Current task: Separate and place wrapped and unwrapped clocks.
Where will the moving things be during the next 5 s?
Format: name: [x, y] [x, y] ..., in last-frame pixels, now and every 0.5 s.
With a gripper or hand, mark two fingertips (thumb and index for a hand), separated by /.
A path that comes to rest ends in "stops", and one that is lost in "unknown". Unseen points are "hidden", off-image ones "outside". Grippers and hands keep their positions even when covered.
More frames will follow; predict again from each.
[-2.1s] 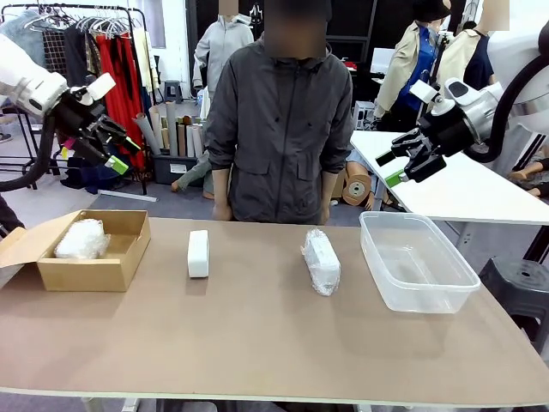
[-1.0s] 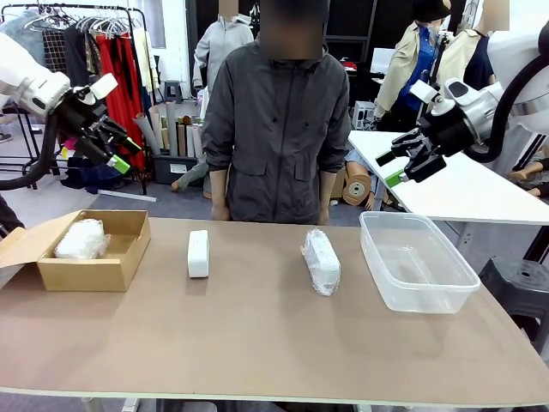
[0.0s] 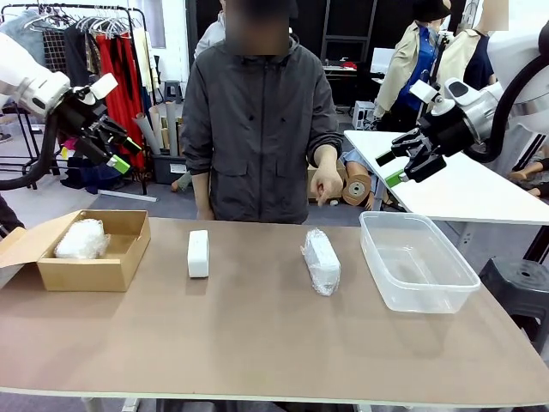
hand on the left: [212, 221]/[207, 228] [209, 221]/[205, 229] [208, 221]/[203, 229] [208, 221]/[204, 229] [208, 221]/[203, 229] [208, 221]/[204, 229] [212, 221]/[207, 229] [214, 220]/[210, 228] [217, 218]/[213, 226] [220, 217]/[216, 225] [222, 216]/[218, 224]
hand on the right: [314, 195]/[320, 206] [307, 203]/[319, 222] [306, 204]/[319, 224] [306, 204]/[318, 223] [307, 204]/[317, 221] [308, 203]/[317, 221] [309, 203]/[317, 219] [310, 201]/[317, 216] [310, 196]/[316, 213] [311, 192]/[315, 209] [313, 189]/[316, 205]
robot's left gripper: [127, 169]/[139, 152] [127, 169]/[139, 152] [132, 176]/[144, 159] [176, 185]/[182, 171] [217, 197]/[213, 183] [245, 206]/[244, 192] [246, 205]/[244, 193] [271, 203]/[258, 191] [296, 202]/[271, 192] [307, 203]/[281, 196] [309, 206]/[281, 199]

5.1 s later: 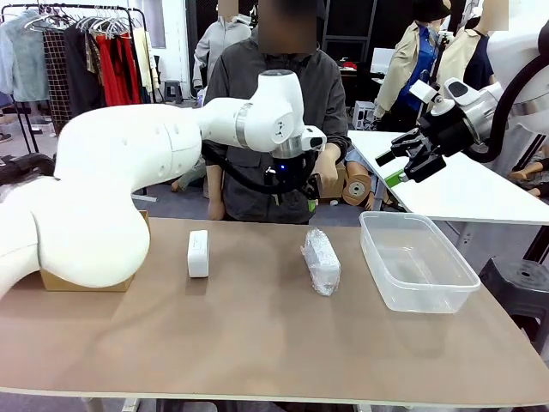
bubble-wrapped white clock: [322, 262] [322, 262] [322, 262] [322, 262] [322, 262] [322, 262] [322, 260] [318, 252] [310, 229] [296, 195] [286, 175]
robot's left gripper: [311, 208]/[283, 202] [316, 223]/[284, 220] [332, 226]/[300, 227] [339, 232]/[308, 236] [343, 244]/[311, 249] [344, 256]/[312, 259] [338, 256]/[315, 258] [329, 251]/[311, 250] [326, 221]/[306, 219] [311, 192]/[290, 188] [301, 166]/[279, 162]

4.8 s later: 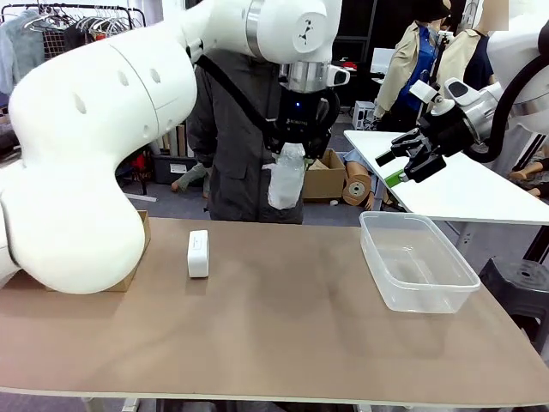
bubble-wrapped white clock: [287, 176] [285, 174] [284, 172] [284, 172] [281, 170] [240, 144] [199, 125] [168, 125] [137, 125] [119, 127] [121, 131]
robot's left gripper: [303, 172]/[282, 168] [300, 167]/[279, 163] [300, 168]/[279, 163] [300, 168]/[279, 163] [299, 168]/[278, 163] [263, 146]/[240, 139] [211, 124]/[185, 113] [165, 109]/[137, 98] [160, 104]/[134, 96] [136, 126]/[109, 119] [143, 127]/[117, 119]

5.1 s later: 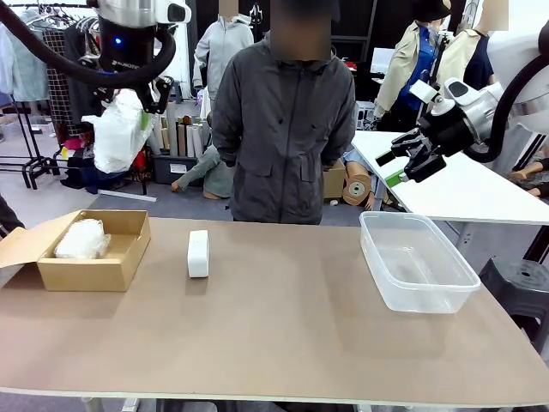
bubble-wrapped white clock: [122, 131] [109, 170] [79, 205] [84, 208] [89, 211] [95, 216] [100, 225] [108, 235] [113, 243] stops
robot's left gripper: [143, 128]/[117, 120] [127, 167]/[103, 162] [95, 197]/[73, 195] [99, 203]/[78, 201] [99, 203]/[78, 202] [109, 209]/[90, 209] [113, 215]/[96, 215] [120, 227]/[103, 227] [126, 236]/[110, 236] [128, 238]/[112, 239] [129, 240]/[113, 240]

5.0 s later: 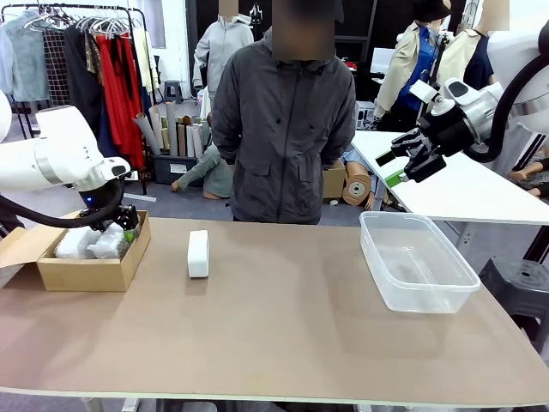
robot's left gripper: [129, 240]/[113, 240] [129, 240]/[113, 240] [132, 238]/[107, 239] [136, 229]/[106, 229] [135, 227]/[105, 226] [135, 228]/[105, 227] [136, 229]/[106, 228] [141, 215]/[125, 213] [140, 197]/[139, 190] [143, 163]/[151, 149] [128, 156]/[143, 141]

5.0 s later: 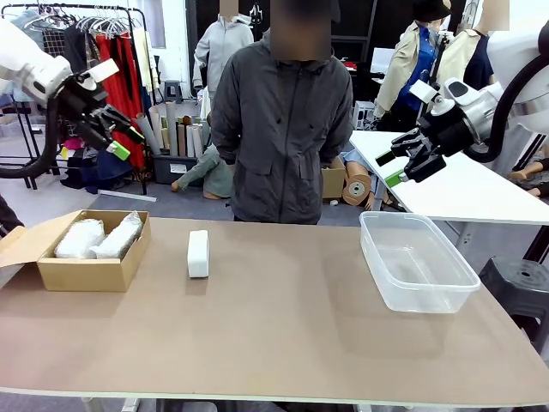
hand on the left: outside outside [228, 212]/[226, 218] [218, 205]/[215, 211] [206, 196]/[201, 202] [206, 194]/[198, 201] [217, 201]/[206, 212] [217, 204]/[206, 217] [214, 205]/[202, 217] [214, 203]/[201, 215] [217, 200]/[206, 212]
robot's right gripper: [379, 163]/[388, 182] [379, 163]/[388, 182] [379, 163]/[388, 182] [379, 163]/[388, 182] [379, 163]/[388, 182] [379, 163]/[388, 182] [379, 163]/[388, 182] [379, 163]/[388, 182] [379, 163]/[388, 182] [365, 167]/[374, 185] [327, 178]/[319, 190]

